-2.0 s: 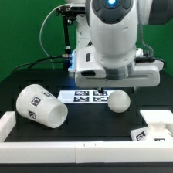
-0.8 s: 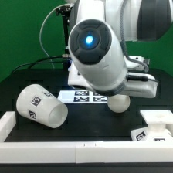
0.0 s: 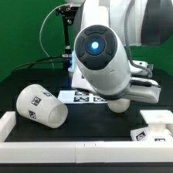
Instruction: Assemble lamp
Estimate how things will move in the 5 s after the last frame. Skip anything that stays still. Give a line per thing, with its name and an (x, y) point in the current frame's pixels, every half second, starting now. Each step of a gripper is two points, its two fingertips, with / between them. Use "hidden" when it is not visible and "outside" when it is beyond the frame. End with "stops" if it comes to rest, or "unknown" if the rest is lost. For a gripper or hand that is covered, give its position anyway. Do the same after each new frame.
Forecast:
white lamp bulb: (119, 101) (119, 101) (118, 101) (118, 100) (128, 67) (134, 64) (138, 63) (142, 63) (150, 65) (159, 68) (163, 71)
gripper: (106, 96)/(132, 99) (107, 100)/(132, 103) (108, 100)/(129, 103) (109, 99)/(130, 102) (116, 69)/(141, 70) (120, 73)/(145, 72) (125, 65)/(154, 62) (128, 59)/(158, 56) (133, 60)/(165, 56) (148, 67)/outside (148, 69)/outside

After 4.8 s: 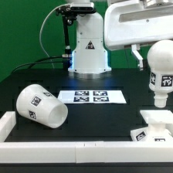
white lamp bulb: (164, 69) (162, 72) (161, 84) (161, 90) (160, 93) (159, 92) (159, 92) (156, 92) (156, 92) (158, 93) (160, 93)
gripper: (149, 68)/outside (147, 72)/outside (147, 80)/outside (146, 91)/outside (146, 91)/outside (143, 86)/outside (138, 85)/outside (140, 87)/(171, 85) (141, 85)/(171, 87) (150, 84)/(169, 91) (148, 84)/outside

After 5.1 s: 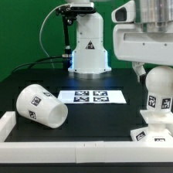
white lamp bulb: (161, 93) (161, 93) (159, 93) (159, 93) (160, 94) (160, 95) (161, 95) (160, 95) (158, 95) stops
gripper: (147, 84)/outside (144, 85)/outside (143, 88)/outside (144, 87)/outside (145, 85)/(168, 91) (144, 86)/(171, 92) (145, 87)/outside (139, 90)/outside (142, 89)/(171, 88) (143, 86)/(171, 91) (147, 86)/(168, 93)

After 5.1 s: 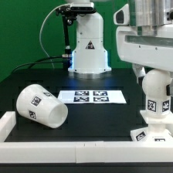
gripper: (146, 86)/(169, 93) (145, 88)/outside (144, 91)/outside (145, 91)/(171, 88) (141, 89)/outside (142, 87)/(168, 92) (146, 86)/(162, 93) (146, 87)/outside (144, 88)/outside (142, 90)/outside (145, 92)/outside

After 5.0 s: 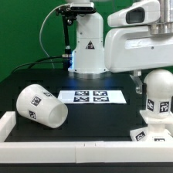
white lamp bulb: (159, 96) (159, 96) (158, 96) (159, 96) (160, 95) (157, 95) (152, 95) stops
white lamp base: (156, 130) (156, 130) (156, 130) (156, 130) (155, 129) (153, 129) (149, 129) stops
gripper: (145, 92)/outside (146, 91)/outside (145, 90)/(171, 91) (149, 89)/(170, 92) (159, 88)/(161, 94) (167, 86)/(159, 92) (170, 82)/(162, 90) (170, 59)/(166, 62) (160, 59)/(161, 61) (119, 58)/(139, 54) (110, 62)/(140, 54)

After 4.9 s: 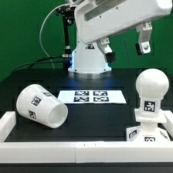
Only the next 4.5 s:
gripper: (113, 61)/(140, 54) (73, 74)/(109, 67) (62, 79)/(99, 72) (46, 91)/(80, 85) (41, 114)/(74, 110) (39, 117)/(72, 114) (47, 113)/(79, 112) (36, 110)/(68, 109) (37, 116)/(68, 112) (37, 116)/(67, 115)

